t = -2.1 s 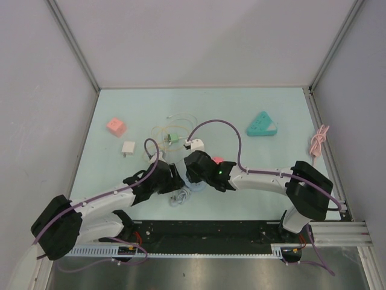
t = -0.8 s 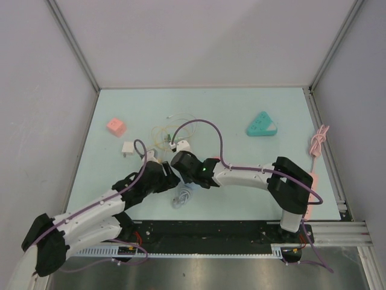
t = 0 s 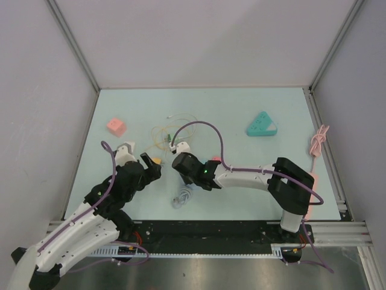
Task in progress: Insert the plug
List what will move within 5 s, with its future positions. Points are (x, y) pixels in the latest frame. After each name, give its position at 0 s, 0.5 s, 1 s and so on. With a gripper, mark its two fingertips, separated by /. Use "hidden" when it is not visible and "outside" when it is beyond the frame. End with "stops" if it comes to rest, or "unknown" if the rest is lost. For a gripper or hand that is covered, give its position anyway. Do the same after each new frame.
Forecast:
robot's left gripper: (142, 173)/(159, 166) (138, 174)/(158, 166) (137, 171)/(157, 164) (139, 170)/(160, 164) (133, 171)/(152, 161) (130, 167)/(147, 156) (119, 154)/(135, 142) (117, 147)/(134, 138) (131, 148)/(150, 142) (159, 168)/(179, 169) (146, 162)/(167, 160)
robot's right gripper: (186, 177)/(191, 175) (186, 176)/(190, 173) (181, 176)/(195, 164) (220, 147)/(239, 142) (226, 157)/(244, 154) (223, 159)/(240, 155) (222, 161)/(239, 156) (220, 162)/(238, 156) (218, 164)/(235, 157) (209, 176)/(223, 166) (190, 194)/(201, 182)

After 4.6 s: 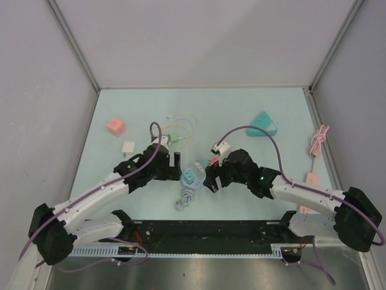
round blue power socket: (193, 179) (193, 179) (193, 179) (211, 154) (231, 127) (233, 109) (239, 108) stops
teal USB charger: (189, 177) hidden hidden hidden hidden hidden hidden hidden (236, 101) stops
slim white adapter: (200, 169) (200, 169) (200, 169) hidden hidden hidden hidden hidden (247, 100) stops
teal triangular power strip: (262, 126) (262, 126) (262, 126) (262, 126) (262, 126) (262, 126) (262, 126) (262, 126) (259, 127) (238, 154) (232, 161)
robot's left gripper: (160, 171)/(180, 172) (134, 159)/(156, 155) (119, 156)/(140, 149) (117, 152)/(138, 146) (119, 153)/(140, 146) (120, 153)/(140, 147) (120, 152)/(141, 145) (121, 151)/(141, 145) (122, 151)/(142, 146) (124, 151)/(145, 146) (126, 152)/(146, 147)
robot's right gripper: (204, 182)/(217, 171) (187, 193)/(196, 182) (187, 193)/(187, 193) (190, 172)/(190, 171) (226, 126)/(227, 126) (227, 109)/(229, 108) (229, 101)/(245, 97) (264, 102)/(280, 106) (254, 119)/(269, 121) (221, 155)/(234, 145) (226, 144)/(246, 140)

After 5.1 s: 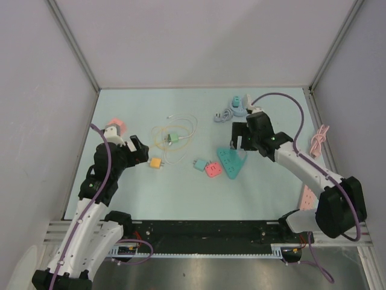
teal triangular power strip: (232, 161) (228, 162) (223, 163) (220, 164) stops
pink cube adapter: (116, 126) (116, 126) (116, 126) (116, 126) hidden (118, 128) (118, 129) (117, 128) (125, 131) (152, 149) (170, 158)
flat coral plug adapter: (213, 169) (211, 173) (209, 176) (207, 179) stops
robot's left gripper: (127, 152)/(147, 147) (127, 152)/(147, 147) (127, 152)/(147, 147) (129, 153)/(148, 149) (113, 148)/(132, 137) (106, 131)/(121, 119) (108, 131)/(122, 120) (109, 131)/(118, 123) (109, 127)/(120, 117) (146, 144)/(157, 137) (167, 157)/(177, 150)
robot's right gripper: (231, 144)/(251, 144) (237, 142)/(251, 153) (228, 147)/(238, 152) (213, 143)/(226, 140) (216, 140)/(233, 134) (214, 144)/(231, 135) (212, 147)/(229, 137) (204, 157)/(220, 144) (193, 167)/(207, 151) (180, 180)/(194, 160) (168, 181)/(181, 162)

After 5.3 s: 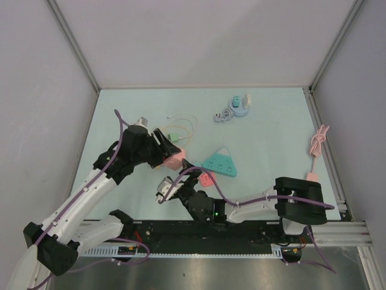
teal triangular power strip: (220, 164) (220, 164) (220, 164) (220, 164) (220, 164) (222, 165) (226, 167) (227, 168) (221, 162) (215, 157) (215, 157)
pink cube adapter: (174, 158) (177, 159) (184, 159) (220, 156) (251, 154) (249, 160) (244, 168) (244, 167) (238, 164) (231, 161) (227, 160)
small grey-teal plug: (197, 167) (197, 167) hidden hidden (197, 167) (197, 167) (197, 167) hidden hidden (192, 169) (187, 170)
robot's left gripper: (169, 158)/(180, 150) (172, 158)/(182, 151) (163, 145)/(182, 138) (169, 135)/(188, 135) (197, 149)/(213, 154) (211, 156)/(226, 162) (213, 167)/(225, 166) (214, 170)/(222, 168) (209, 166)/(217, 163) (203, 161)/(211, 159) (188, 154)/(206, 153)
robot's right gripper: (169, 175)/(183, 159) (174, 167)/(184, 158) (178, 170)/(188, 159) (222, 154)/(235, 149) (248, 155)/(262, 155) (245, 158)/(258, 158) (237, 168)/(250, 167) (240, 170)/(252, 170) (235, 162)/(247, 161) (230, 173)/(241, 170) (227, 169)/(237, 164)

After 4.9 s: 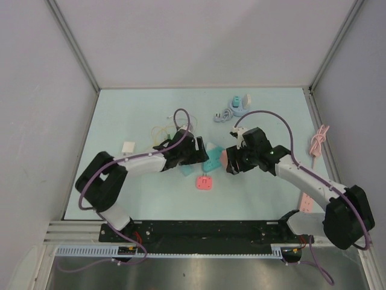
pink cube adapter: (229, 159) (223, 162) (217, 168) (213, 174) (215, 176) (215, 176) (214, 173) (213, 172) (214, 170) (214, 168) (223, 160)
robot's left gripper: (193, 160)/(208, 157) (187, 144)/(205, 157) (198, 158)/(207, 182) (205, 159)/(208, 182) (210, 166)/(209, 188) (210, 172)/(210, 183) (206, 169)/(211, 183) (205, 168)/(214, 181) (207, 168)/(216, 180) (206, 166)/(216, 178) (187, 145)/(206, 153)
robot's right gripper: (228, 170)/(239, 165) (224, 174)/(233, 168) (219, 183)/(227, 175) (218, 188)/(225, 178) (218, 189)/(224, 180) (219, 189)/(225, 180) (217, 182)/(228, 167) (214, 175)/(226, 161) (209, 172)/(220, 161) (211, 170)/(219, 163) (231, 154)/(242, 149)

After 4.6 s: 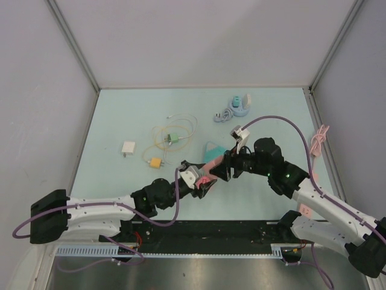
pink cube adapter: (214, 167) (226, 158) (233, 152) (232, 152) (230, 152) (229, 152) (227, 151) (225, 148) stops
robot's left gripper: (205, 164)/(216, 178) (187, 141)/(206, 147) (198, 144)/(215, 146) (199, 152)/(215, 154) (202, 152)/(217, 154) (203, 153)/(217, 154) (204, 152)/(215, 152) (204, 150)/(212, 150) (203, 149)/(210, 149) (201, 149)/(209, 148) (196, 157)/(208, 156)
robot's right gripper: (211, 169)/(220, 162) (234, 152)/(245, 148) (229, 153)/(239, 148) (225, 153)/(234, 148) (225, 152)/(234, 146) (223, 153)/(233, 147) (223, 151)/(233, 145) (221, 150)/(231, 143) stops

